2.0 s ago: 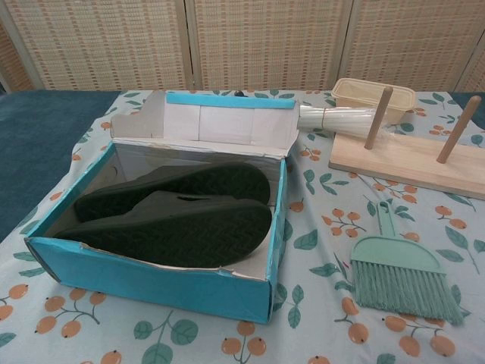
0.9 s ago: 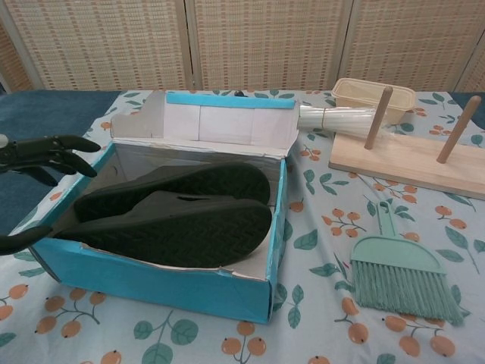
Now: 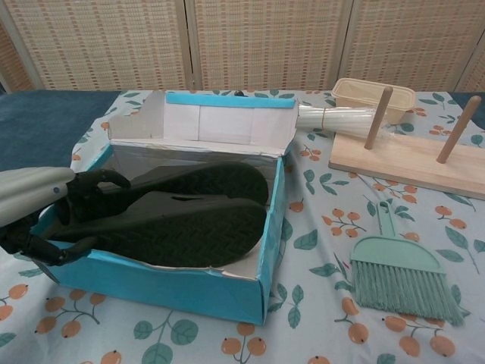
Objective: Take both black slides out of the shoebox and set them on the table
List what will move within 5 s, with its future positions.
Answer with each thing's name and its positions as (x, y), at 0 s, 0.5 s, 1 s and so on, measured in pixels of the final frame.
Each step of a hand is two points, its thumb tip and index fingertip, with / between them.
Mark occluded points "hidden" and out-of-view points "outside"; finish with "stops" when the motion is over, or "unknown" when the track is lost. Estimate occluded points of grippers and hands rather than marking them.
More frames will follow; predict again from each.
black slide sandal: (162, 231) (172, 234) (181, 239) (185, 231) (193, 225) (195, 230) (197, 219) (174, 180) (125, 119) (40, 93) (6, 126)
black slide sandal: (173, 194) (181, 200) (188, 202) (192, 195) (196, 191) (198, 194) (200, 185) (201, 186) (203, 191) (206, 203) (206, 204)
blue shoebox: (169, 212) (177, 211) (183, 208) (189, 202) (197, 196) (199, 196) (201, 190) (203, 196) stops
left robot hand: (97, 240)/(129, 186) (107, 242)/(143, 200) (113, 246)/(151, 213) (124, 236)/(159, 208) (135, 234)/(167, 204) (141, 247)/(169, 211) (147, 234)/(163, 200) (135, 190)/(145, 156) (95, 128)/(96, 97) (32, 93)/(29, 61) outside

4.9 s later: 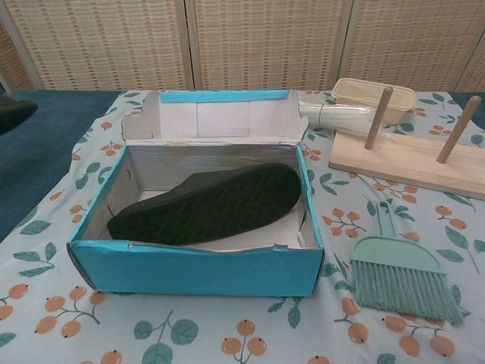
black slide sandal: (5, 115) (9, 156) (13, 175) (12, 182) (17, 198) stops
black slide sandal: (206, 205) (206, 204) (206, 203) (206, 203) (206, 203) (206, 203) (206, 203) (207, 203) (205, 185) (182, 171) (179, 162)
blue shoebox: (203, 199) (203, 199) (203, 199) (203, 199) (203, 199) (203, 199) (203, 199) (204, 197) (203, 188) (174, 186) (172, 182)
left robot hand: outside outside outside outside (0, 168)/(6, 107) (97, 185)/(133, 118) (181, 222)/(206, 155) (174, 227)/(187, 181) (168, 185)/(176, 156) (139, 171)/(149, 140) (136, 164)/(144, 130)

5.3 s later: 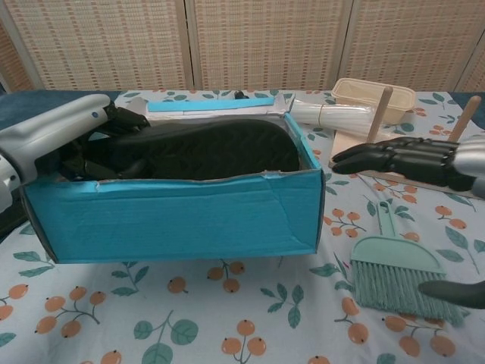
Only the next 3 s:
black slide sandal: (18, 202) (18, 202) (18, 202) (18, 202) (18, 202) (17, 208) (16, 212)
black slide sandal: (186, 157) (176, 135) (117, 83) (60, 87) (27, 132) (35, 146) (40, 153)
blue shoebox: (182, 179) (190, 190) (197, 202) stops
left robot hand: (144, 162)/(151, 127) (136, 134)/(140, 101) (84, 83)/(84, 50) (32, 96)/(34, 57) (0, 155)/(9, 108) (11, 173)/(26, 122) outside
right robot hand: (419, 287)/(333, 168) (373, 298)/(301, 194) outside outside outside outside outside

